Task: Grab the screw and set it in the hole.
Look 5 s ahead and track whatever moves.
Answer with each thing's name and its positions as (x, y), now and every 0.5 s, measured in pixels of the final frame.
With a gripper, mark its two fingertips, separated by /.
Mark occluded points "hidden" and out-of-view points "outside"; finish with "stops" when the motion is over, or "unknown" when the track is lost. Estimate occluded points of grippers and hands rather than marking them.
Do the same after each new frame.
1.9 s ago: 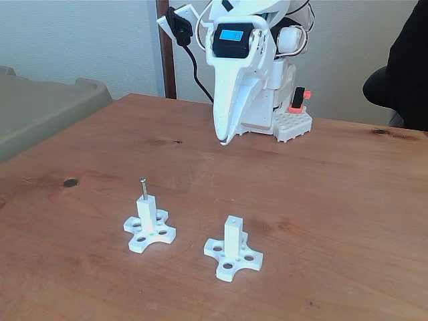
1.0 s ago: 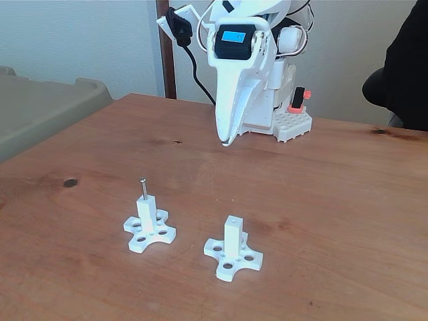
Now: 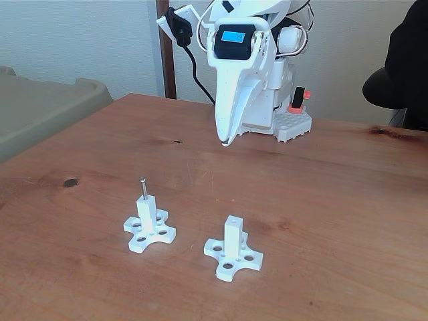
gripper: (225, 141)/(225, 141) (226, 125)/(226, 125) (218, 90)/(218, 90) (190, 92)/(190, 92) (168, 114)/(152, 117) (163, 129)/(137, 135) (160, 149)/(134, 157) (156, 158)/(130, 167) (153, 169)/(127, 180) (156, 173)/(134, 184) (156, 180)/(135, 191)

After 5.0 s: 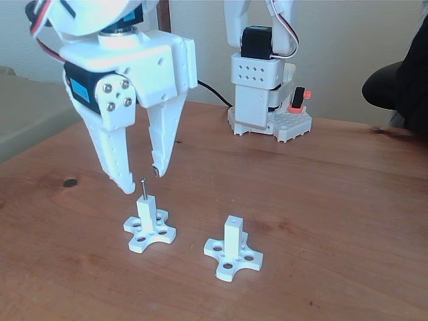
gripper: (156, 179)/(135, 190) (157, 183)/(136, 194) (157, 184)/(137, 195) (155, 190)/(137, 200) (153, 192)/(139, 199) (147, 193)/(134, 199) (149, 196)/(139, 201) (150, 193)/(141, 198) (147, 192)/(140, 196) (147, 193)/(142, 196) (147, 198)/(144, 199)

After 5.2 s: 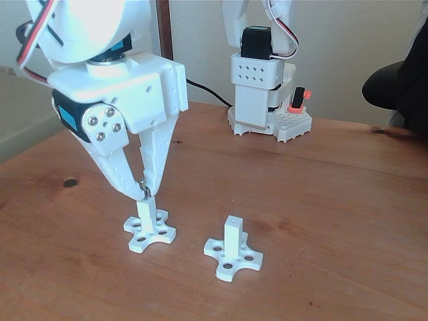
silver screw: (144, 189) (144, 189) (144, 189) (144, 189) (142, 184) (156, 186) (189, 200) (205, 199) (214, 194) (224, 188) (229, 187)
gripper: (147, 198)/(144, 199) (147, 198)/(144, 199) (147, 197)/(145, 198) (147, 196)/(146, 197) (148, 189)/(146, 190) (161, 191)/(159, 192) (193, 204)/(191, 205) (209, 206)/(207, 207) (221, 195)/(220, 197) (229, 193)/(227, 194) (233, 191)/(231, 192)

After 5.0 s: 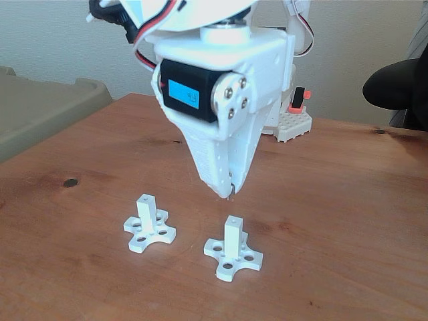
silver screw: (229, 187) (232, 187) (236, 190) (236, 197) (236, 203) (237, 207) (237, 211) stops
gripper: (233, 191)/(231, 192) (237, 192)/(235, 193) (240, 196)/(238, 198) (240, 204)/(239, 205) (240, 207)/(239, 208) (243, 211)/(241, 213) (242, 215)/(241, 217) (238, 215)/(237, 216) (238, 214)/(236, 216) (237, 217)/(236, 218) (239, 217)/(238, 219)

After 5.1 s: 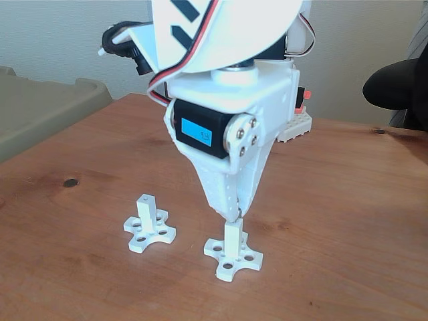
gripper: (239, 217)/(238, 219) (239, 222)/(238, 223) (239, 223)/(238, 224) (240, 219)/(239, 220) (241, 216)/(239, 218) (242, 215)/(237, 220) (243, 215)/(232, 225) (243, 210)/(224, 229) (245, 189)/(207, 223) (245, 146)/(199, 173) (233, 102)/(210, 106)

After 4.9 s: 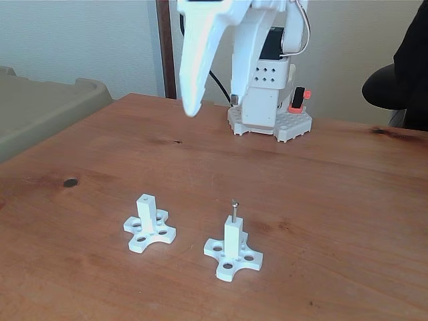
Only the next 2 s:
gripper: (233, 105)/(199, 113) (233, 114)/(233, 114) (226, 140)/(226, 140) (222, 141)/(222, 141) (217, 140)/(217, 140)

